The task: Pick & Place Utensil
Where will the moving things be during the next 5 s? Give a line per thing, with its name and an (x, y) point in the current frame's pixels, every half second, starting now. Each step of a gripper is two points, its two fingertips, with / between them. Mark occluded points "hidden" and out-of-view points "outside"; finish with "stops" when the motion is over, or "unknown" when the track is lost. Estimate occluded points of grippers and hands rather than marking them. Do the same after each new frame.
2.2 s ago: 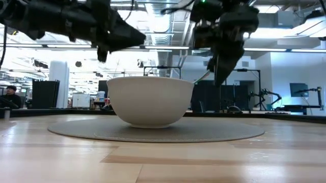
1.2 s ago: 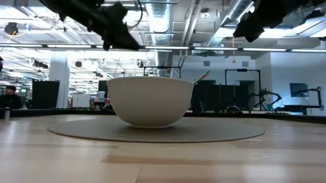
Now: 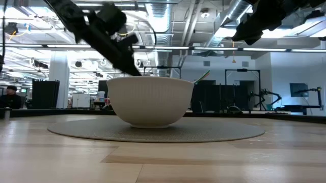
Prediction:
white cup: hidden (120, 80) (121, 87) (125, 97) stops
robot's left gripper: (143, 80)/(143, 80) (129, 60)/(129, 60) (120, 71)/(120, 71) (124, 80)/(124, 79) (127, 72)/(126, 71) (123, 32)/(123, 29) (123, 35)/(123, 32) (125, 42)/(125, 38) stops
robot's right gripper: (234, 37)/(232, 40) (234, 37)/(232, 40) (234, 37)/(232, 39) (231, 31)/(229, 34) (223, 29)/(222, 32) (241, 20)/(236, 26) outside outside outside outside outside

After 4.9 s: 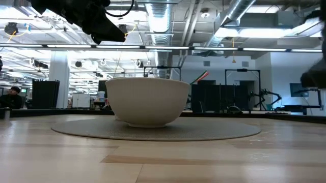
yellow utensil: hidden (290, 115) (231, 35) (181, 12) (158, 26) (155, 23) (151, 16) (151, 17) (150, 20) (144, 34) (136, 52)
robot's left gripper: (125, 40)/(124, 37) (125, 40)/(124, 37) (125, 33)/(123, 28) outside outside (150, 4)/outside outside outside outside (153, 14)/(153, 14) (144, 47)/(144, 47)
robot's right gripper: outside outside (277, 35)/(277, 35) (178, 30)/(178, 30) (158, 40)/(158, 40) (157, 38)/(157, 38) (151, 32)/(151, 32) (151, 32)/(151, 32) (151, 33)/(153, 35) (169, 57)/(174, 60) (168, 56)/(173, 60)

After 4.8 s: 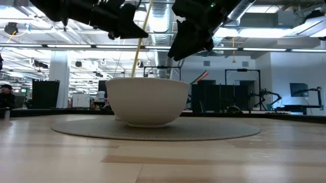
yellow utensil: (141, 42) (134, 64) (147, 69) stops
robot's left gripper: (148, 36)/(148, 36) (139, 56)/(140, 56) (134, 22)/(136, 17) outside (85, 3)/outside (82, 22)/(81, 15) (83, 29)/(82, 22) (84, 41)/(84, 36) (85, 48)/(85, 43) (86, 40)/(83, 34) (86, 40)/(82, 34)
robot's right gripper: (168, 56)/(174, 60) (165, 53)/(171, 57) (169, 39)/(173, 43) (207, 1)/(208, 8) (222, 12)/(222, 19) (249, 17)/(246, 25) (267, 17)/(261, 25) (266, 26)/(260, 33) (265, 29)/(259, 36) (265, 36)/(258, 43) (266, 36)/(258, 43)

